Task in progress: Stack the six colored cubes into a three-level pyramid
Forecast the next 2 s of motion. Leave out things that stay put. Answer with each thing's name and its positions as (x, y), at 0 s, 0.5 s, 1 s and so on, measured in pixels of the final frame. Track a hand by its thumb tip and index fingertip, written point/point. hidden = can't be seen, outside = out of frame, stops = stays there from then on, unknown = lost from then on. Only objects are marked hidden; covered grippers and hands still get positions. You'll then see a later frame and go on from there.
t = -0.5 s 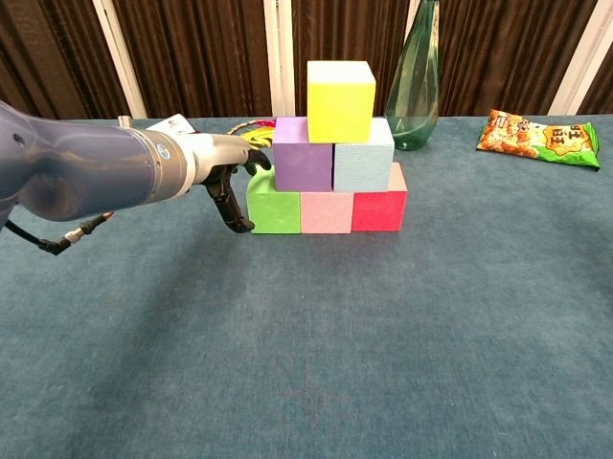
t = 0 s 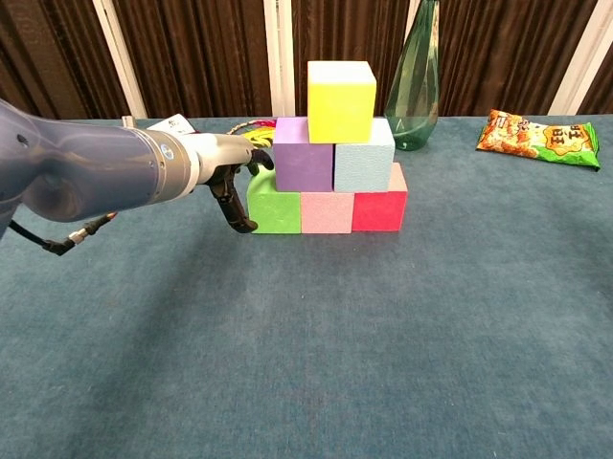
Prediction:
five-fingered robot hand: (255, 227)/(271, 167) (232, 220)/(252, 158) (147, 191)/(168, 112) outside outside

